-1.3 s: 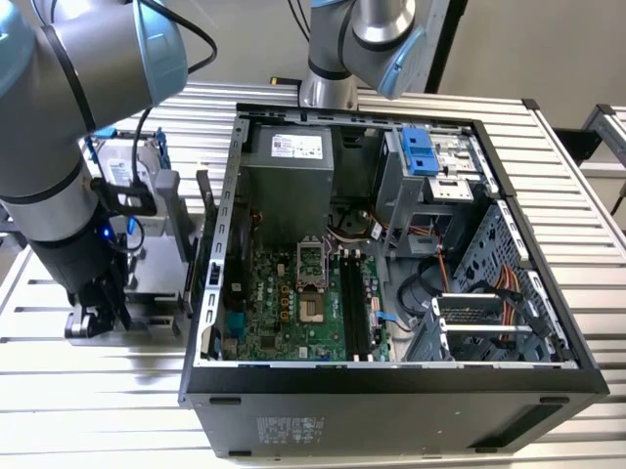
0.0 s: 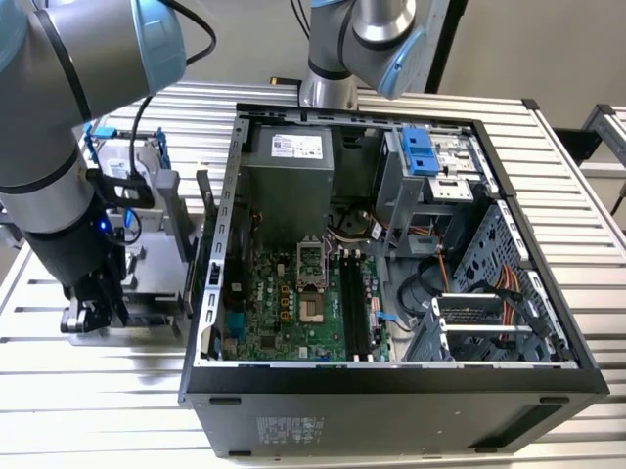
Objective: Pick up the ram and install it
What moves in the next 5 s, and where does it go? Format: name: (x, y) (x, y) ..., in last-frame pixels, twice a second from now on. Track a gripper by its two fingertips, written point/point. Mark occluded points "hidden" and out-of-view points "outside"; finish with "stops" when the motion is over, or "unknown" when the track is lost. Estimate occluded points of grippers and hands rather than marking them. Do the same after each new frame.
RAM stick: (123, 320) (123, 318) (122, 316) (121, 314) (120, 313) (119, 311) (118, 310) (117, 308) stops
black robot gripper: (125, 325)/(127, 319) (124, 324)/(126, 317) (123, 322)/(125, 316) (122, 321)/(124, 314) (121, 320)/(123, 313) (120, 318)/(122, 311) (119, 317)/(121, 310) stops

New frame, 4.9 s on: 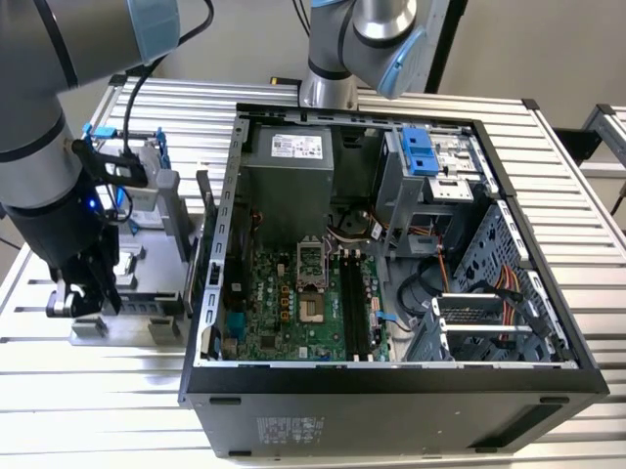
RAM stick: (115, 306) (115, 304) (115, 303) (114, 301) (114, 300) (113, 299) (112, 297) (111, 296) stops
black robot gripper: (117, 313)/(119, 306) (117, 312)/(119, 305) (116, 311)/(118, 304) (115, 309)/(117, 302) (115, 307)/(117, 300) (115, 305)/(117, 298) (114, 303)/(116, 297) (113, 302)/(115, 295) stops

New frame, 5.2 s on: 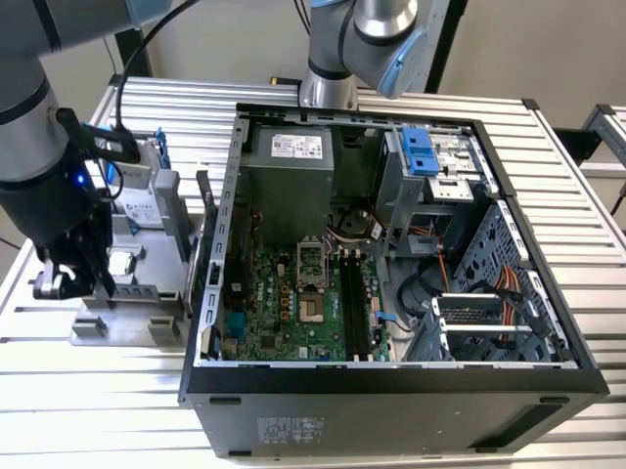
RAM stick: (109, 291) (108, 289) (107, 287) (106, 286) (106, 284) (105, 283) (104, 282) (103, 280) (103, 278) stops
black robot gripper: (111, 297)/(112, 290) (110, 295)/(111, 288) (109, 293)/(111, 286) (108, 291)/(110, 285) (108, 290)/(110, 283) (107, 289)/(109, 282) (105, 288)/(107, 281) (104, 286)/(106, 279) (104, 284)/(106, 278) stops

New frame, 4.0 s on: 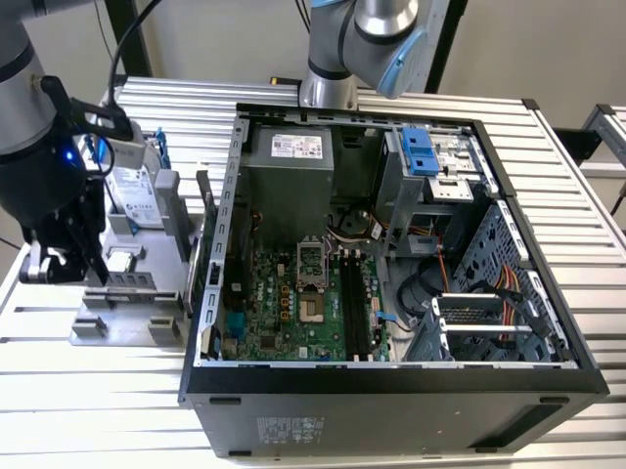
RAM stick: (103, 278) (102, 276) (101, 274) (100, 272) (99, 270) (98, 268) (97, 267) (96, 265) (94, 262) (92, 260) (90, 256)
black robot gripper: (104, 284)/(106, 278) (103, 282)/(105, 275) (102, 280)/(104, 273) (100, 278)/(102, 271) (99, 276)/(101, 269) (98, 274)/(100, 267) (97, 273)/(99, 266) (96, 271)/(98, 264) (95, 268)/(97, 261) (93, 265)/(95, 259) (91, 262)/(93, 255)

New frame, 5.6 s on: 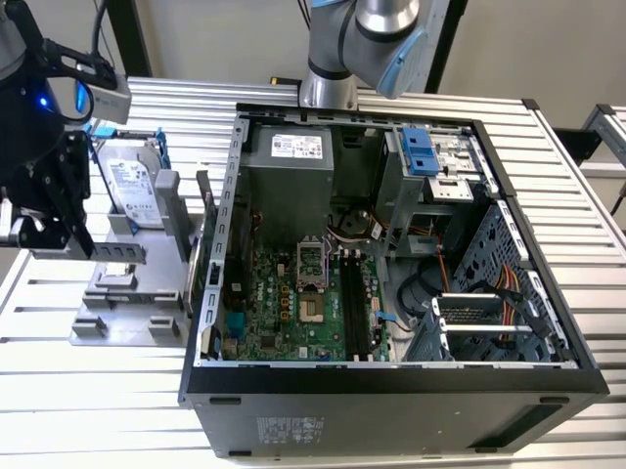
RAM stick: (88, 252) (86, 250) (85, 247) (83, 244) (82, 242) (80, 240) (79, 238) (78, 237) (76, 234) stops
black robot gripper: (89, 258)/(91, 251) (87, 255)/(89, 249) (86, 253)/(88, 246) (85, 250)/(87, 243) (83, 248)/(85, 241) (82, 246)/(84, 239) (81, 244)/(83, 237) (80, 242)/(82, 236) (78, 240)/(80, 234) stops

